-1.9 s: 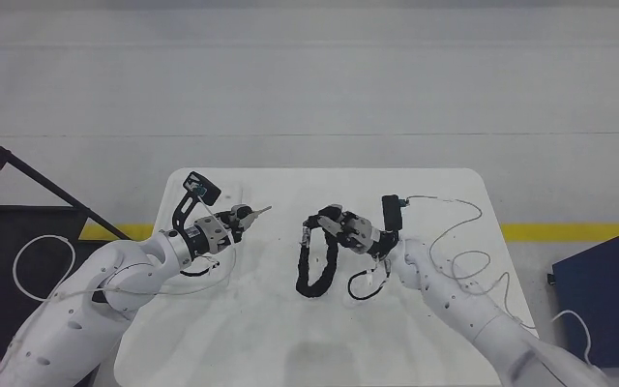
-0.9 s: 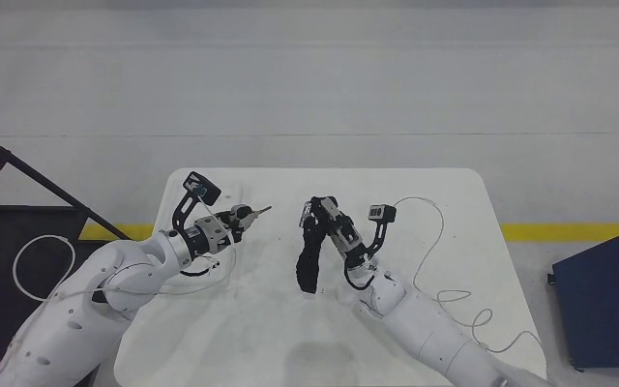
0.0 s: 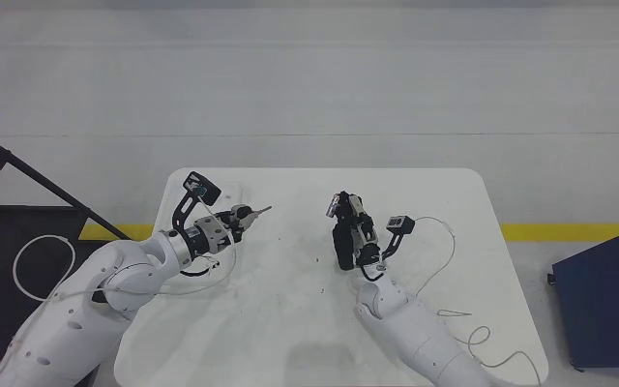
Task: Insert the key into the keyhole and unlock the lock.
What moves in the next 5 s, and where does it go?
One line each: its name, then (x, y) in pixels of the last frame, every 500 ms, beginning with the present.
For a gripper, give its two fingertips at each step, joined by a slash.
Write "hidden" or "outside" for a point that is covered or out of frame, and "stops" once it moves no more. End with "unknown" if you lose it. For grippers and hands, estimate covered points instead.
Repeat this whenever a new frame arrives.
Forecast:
black chain lock: (344, 230) (333, 227) (323, 224) (315, 224) (311, 226) (311, 226) (320, 229) (312, 232) stops
silver key: (259, 212) (259, 212) (259, 212) (259, 212) (262, 215) (273, 228) (269, 230) (272, 222) (278, 218) stops
robot's left gripper: (255, 214)/(255, 215) (255, 214)/(255, 215) (255, 214)/(255, 215) (255, 214)/(255, 215) (255, 214)/(255, 215) (274, 233)/(274, 234) (261, 233)/(261, 233) (266, 223)/(266, 223) (279, 222)/(279, 222) (272, 217)/(273, 217) (273, 217)/(273, 217)
robot's right gripper: (350, 194)/(349, 194) (351, 205)/(350, 206) (341, 193)/(340, 193) (332, 182)/(331, 182) (319, 193)/(318, 193) (322, 192)/(320, 192) (336, 193)/(334, 193) (321, 200)/(319, 201) stops

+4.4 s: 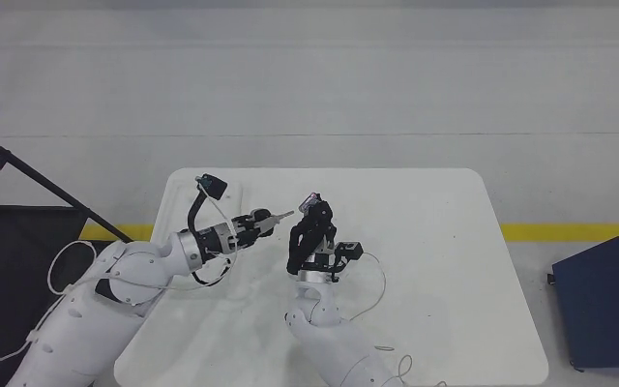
silver key: (280, 217) (281, 217) (282, 218) (283, 219) (286, 219) (292, 213) (294, 211) (294, 212) (294, 210) stops
robot's left gripper: (276, 219)/(276, 219) (273, 217)/(273, 217) (277, 224)/(278, 224) (279, 222)/(279, 222) (280, 225)/(280, 225) (287, 215)/(288, 215) stops

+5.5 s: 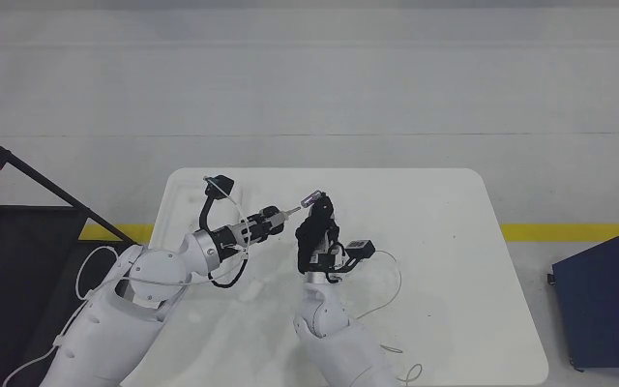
silver key: (290, 212) (291, 211) (293, 211) (294, 210) (296, 208) (299, 205) (301, 200) (303, 195) (306, 195) (306, 199) (306, 206)
robot's left gripper: (285, 216)/(285, 216) (285, 214)/(285, 214) (288, 214)/(288, 214) (287, 214)/(288, 214) (290, 213)/(290, 213) (294, 209)/(294, 209) (299, 203)/(300, 203) (297, 193)/(298, 193) (303, 191)/(304, 191) (304, 196)/(304, 197) (310, 214)/(310, 215)

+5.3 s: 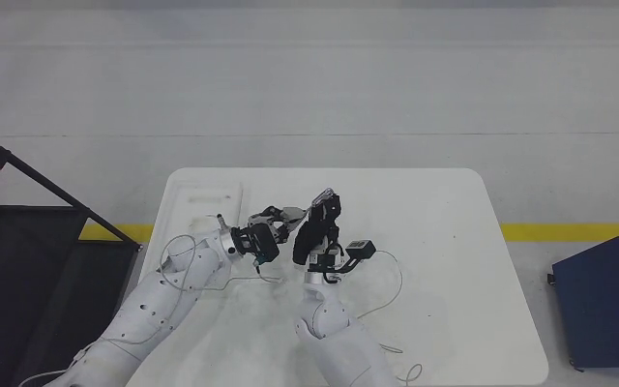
black chain lock: (316, 226) (316, 226) (318, 226) (321, 226) (328, 222) (331, 217) (329, 215) (327, 213) (310, 219) (302, 219) (304, 217)
silver key: (306, 210) (306, 210) (306, 210) (307, 206) (312, 197) (313, 193) (310, 193) (307, 193) (289, 201) (282, 201) (287, 198)
robot's left gripper: (307, 212)/(307, 212) (306, 211)/(306, 211) (306, 211)/(306, 211) (304, 204)/(309, 218) (284, 184)/(309, 238) (291, 213)/(301, 256) (299, 220)/(300, 256) (304, 232)/(299, 271) (301, 224)/(298, 260) (302, 220)/(305, 240) (295, 214)/(295, 215)
robot's right gripper: (325, 201)/(324, 201) (325, 201)/(324, 201) (326, 200)/(325, 201) (333, 199)/(332, 200) (338, 197)/(337, 197) (339, 180)/(338, 181) (332, 185)/(331, 185) (331, 183)/(331, 183) (310, 188)/(310, 189) (303, 188)/(303, 188) (308, 187)/(308, 188)

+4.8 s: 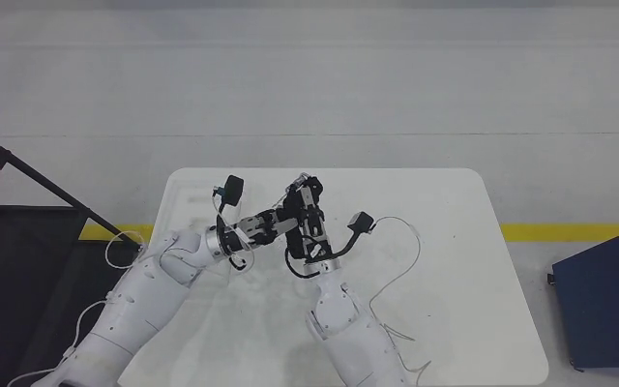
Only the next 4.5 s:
black chain lock: (302, 217) (309, 218) (310, 230) (319, 241) (323, 242) (330, 244) (327, 247) (326, 253) stops
silver key: (280, 200) (296, 194) (310, 200) (324, 204) (328, 216) (330, 219) (328, 223) (328, 237) (330, 238) (334, 231)
robot's left gripper: (297, 217)/(298, 218) (298, 221)/(299, 223) (291, 234)/(291, 236) (288, 255)/(288, 256) (299, 245)/(299, 246) (310, 236)/(320, 240) (296, 212)/(319, 230) (253, 194)/(248, 234) stops
robot's right gripper: (304, 187)/(304, 187) (320, 188)/(320, 188) (334, 194)/(333, 195) (347, 198)/(347, 198) (349, 208)/(349, 208) (350, 210)/(350, 211) (346, 216)/(346, 217) (352, 229)/(352, 230) (347, 226)/(347, 227) (345, 200)/(354, 231)

